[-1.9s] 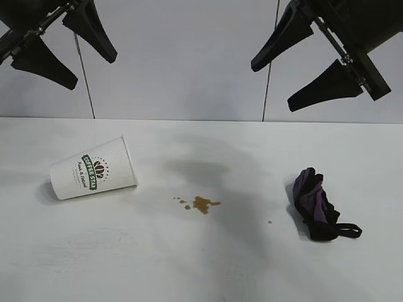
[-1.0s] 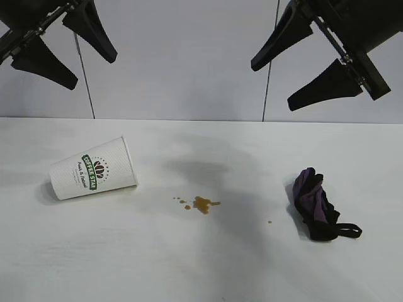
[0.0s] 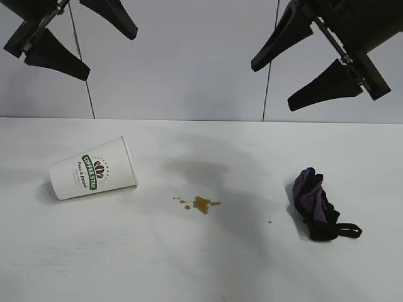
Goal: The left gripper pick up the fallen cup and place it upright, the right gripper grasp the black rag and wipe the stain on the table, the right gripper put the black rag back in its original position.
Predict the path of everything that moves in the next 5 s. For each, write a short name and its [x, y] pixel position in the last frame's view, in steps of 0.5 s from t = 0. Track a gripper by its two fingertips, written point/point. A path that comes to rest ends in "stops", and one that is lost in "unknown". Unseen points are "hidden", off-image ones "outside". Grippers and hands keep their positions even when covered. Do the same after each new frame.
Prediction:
white paper coffee cup: [95, 170] [95, 170] [95, 170] [95, 170] [95, 170] [95, 170] [95, 170] [96, 174] [96, 173] [97, 152] [98, 77]
robot's left gripper: [97, 73]/[126, 48] [91, 62]/[113, 54] [83, 67]/[88, 85] [92, 95]/[89, 122] [93, 114]/[93, 139] [96, 135]/[96, 159] [104, 145]/[106, 168] [116, 162]/[117, 186] [116, 167]/[116, 192] [116, 167]/[117, 187] [111, 76]/[123, 91]

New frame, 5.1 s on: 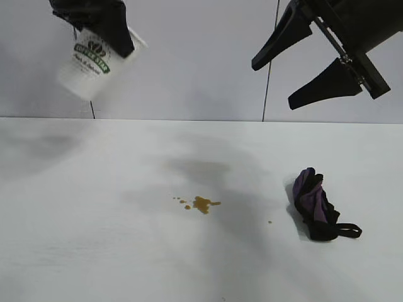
white paper coffee cup: [98, 59] [111, 48] [130, 77] [101, 90] [96, 128] [96, 139] [97, 147] [100, 159] [99, 160] [90, 163] [87, 164]
robot's left gripper: [108, 49]/[124, 59] [120, 27]/[133, 27] [136, 64]/[145, 71] [101, 78]/[113, 83] [97, 113]/[107, 123] [101, 127]/[109, 139] [101, 126]/[109, 139] [106, 147]/[114, 158] [106, 146]/[114, 160] [104, 148]/[113, 163] [100, 149]/[108, 165]

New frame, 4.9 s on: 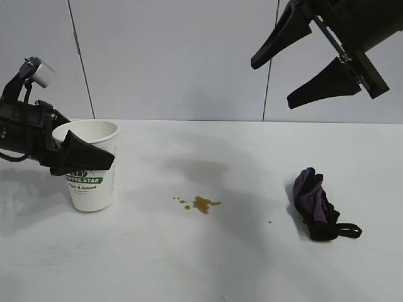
white paper coffee cup: [88, 163] [79, 168] [76, 169] [76, 169] [74, 169] [72, 168] stops
robot's left gripper: [101, 149]/[110, 165] [91, 155]/[98, 171] [88, 152]/[97, 169] [88, 152]/[97, 169] [83, 159]/[92, 175] [75, 168]/[83, 185] [44, 165]/[52, 184] [12, 128]/[25, 144] outside stops

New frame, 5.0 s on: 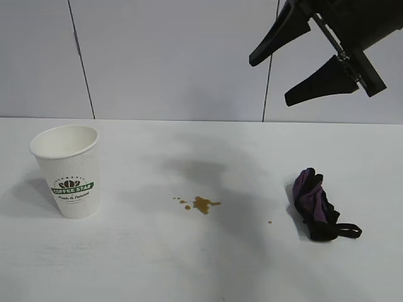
black and purple rag: [319, 208] [319, 208] [319, 208] [319, 208] [319, 208] [319, 208] [319, 208] [319, 208] [312, 193] [254, 188] [210, 196]
robot's right gripper: [260, 73]/[283, 97] [259, 77]/[281, 101] [282, 89]/[306, 109] [344, 101]/[374, 109] [341, 150]/[371, 155] [326, 167]/[354, 167] [311, 188]/[339, 186] [306, 201]/[333, 199] [309, 190]/[314, 190] [246, 176]/[250, 176] [204, 176]/[209, 177]

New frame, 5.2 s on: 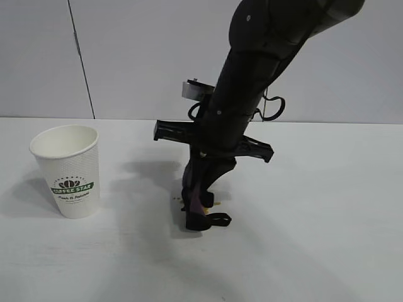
black and purple rag: [199, 199] [178, 203] [181, 205] [217, 206] [252, 197] [212, 194] [197, 203] [240, 206] stops
robot's right gripper: [195, 185]/[200, 186] [171, 194]/[176, 195] [171, 199]/[176, 200] [210, 207]/[214, 207] [262, 192]/[267, 191] [200, 184]/[204, 185] [193, 195]/[198, 196] [233, 199]/[238, 199] [217, 184]/[250, 184] [231, 38]/[269, 46] outside

